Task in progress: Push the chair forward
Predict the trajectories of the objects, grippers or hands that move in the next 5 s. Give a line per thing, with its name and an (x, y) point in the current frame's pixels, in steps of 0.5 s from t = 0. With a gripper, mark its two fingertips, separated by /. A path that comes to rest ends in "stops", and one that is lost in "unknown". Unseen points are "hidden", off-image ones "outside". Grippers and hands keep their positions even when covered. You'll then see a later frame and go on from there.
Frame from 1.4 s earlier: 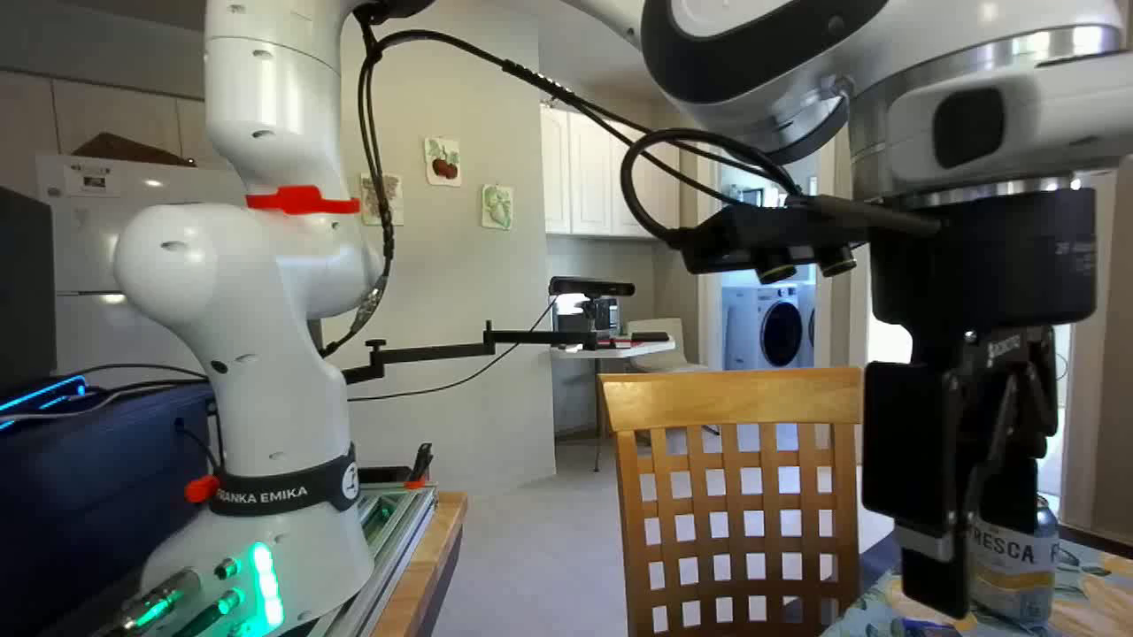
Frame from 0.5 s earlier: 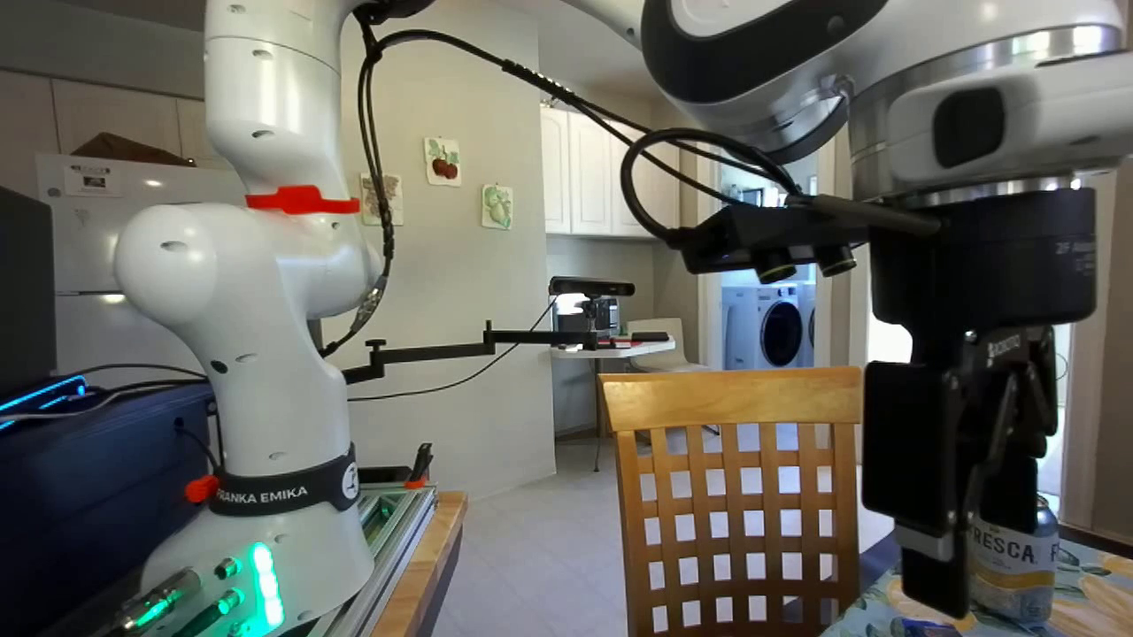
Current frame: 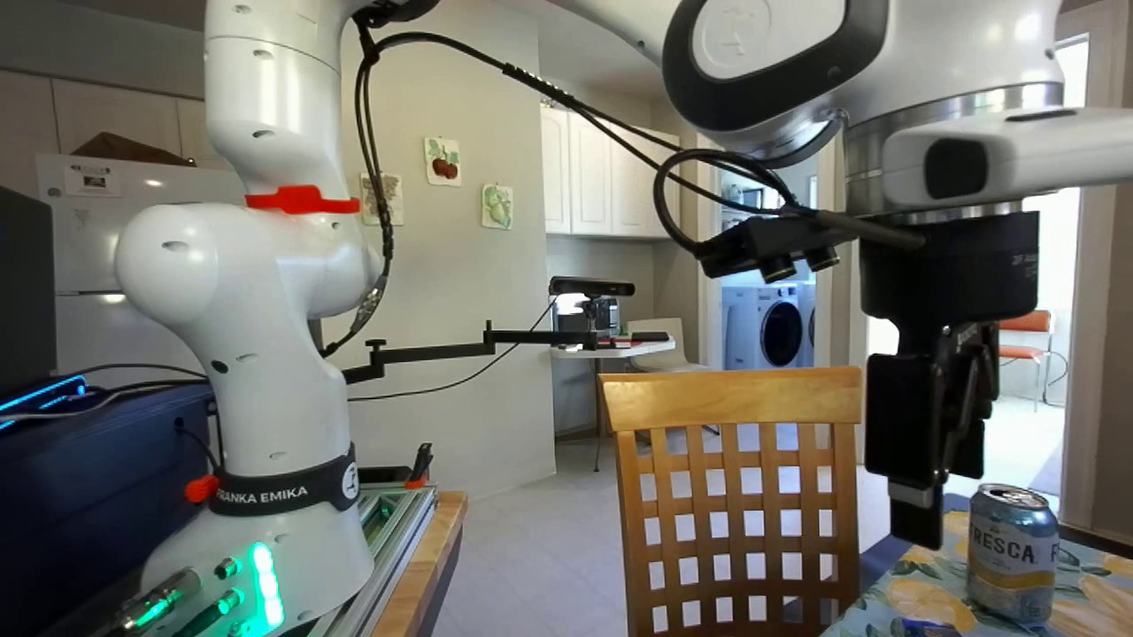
gripper: (922, 541)/(961, 479) (840, 450)/(848, 404) (754, 412)/(748, 373) (741, 403)/(727, 366) (753, 405)/(742, 367) (716, 378)/(701, 348) (705, 361)/(686, 336) (695, 369)/(677, 344) (715, 376)/(694, 360) (719, 371)/(698, 357) (713, 367)/(691, 354)

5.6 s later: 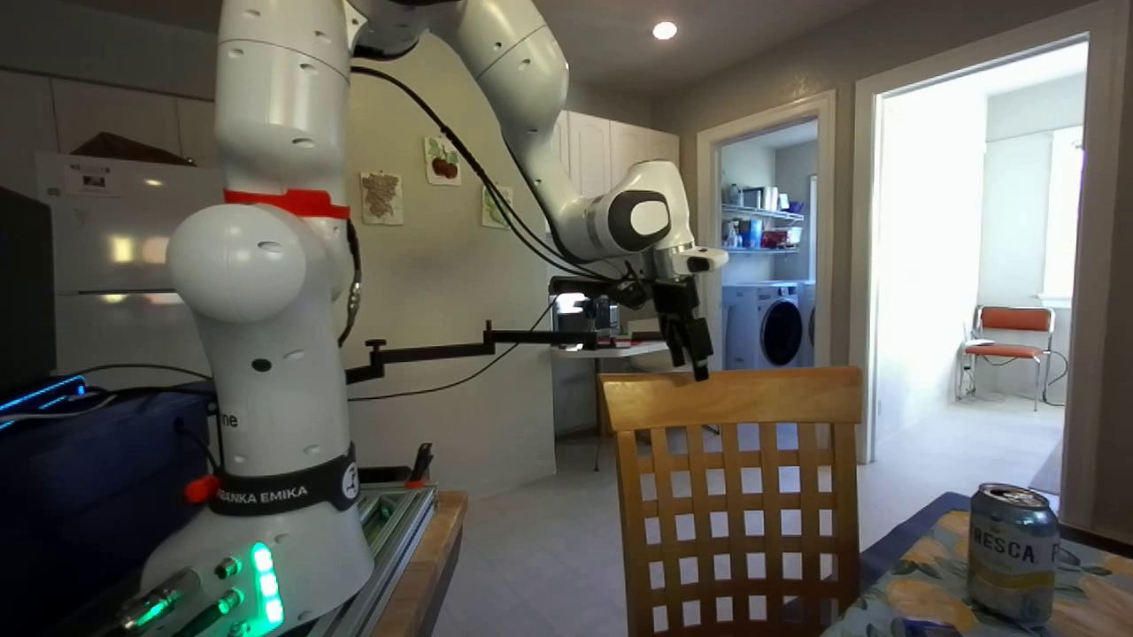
gripper: (704, 378)/(681, 365) (700, 381)/(678, 370) (696, 381)/(673, 369) (698, 382)/(676, 370) (701, 383)/(678, 372) (697, 386)/(683, 379) (692, 385)/(684, 381) (691, 386)/(682, 382) (688, 386)/(679, 383) (680, 394)/(671, 392) (685, 416)/(674, 415)

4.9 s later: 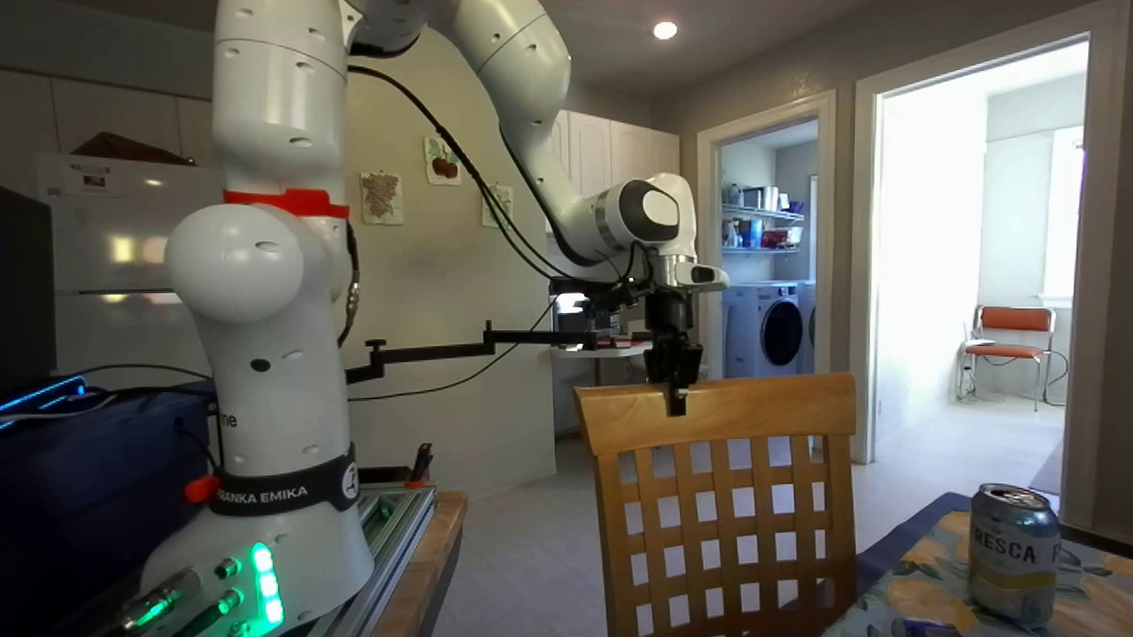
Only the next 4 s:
wooden lattice-back chair: (724, 508) (748, 513) (757, 516) (757, 518) (765, 522) stops
gripper: (682, 414)/(671, 413) (716, 432)/(703, 433) (718, 435)/(705, 438) (724, 439)/(709, 443) (739, 450)/(722, 456) (759, 461)/(736, 467) (806, 454)/(750, 464) (811, 422)/(753, 420) (786, 351)/(736, 342)

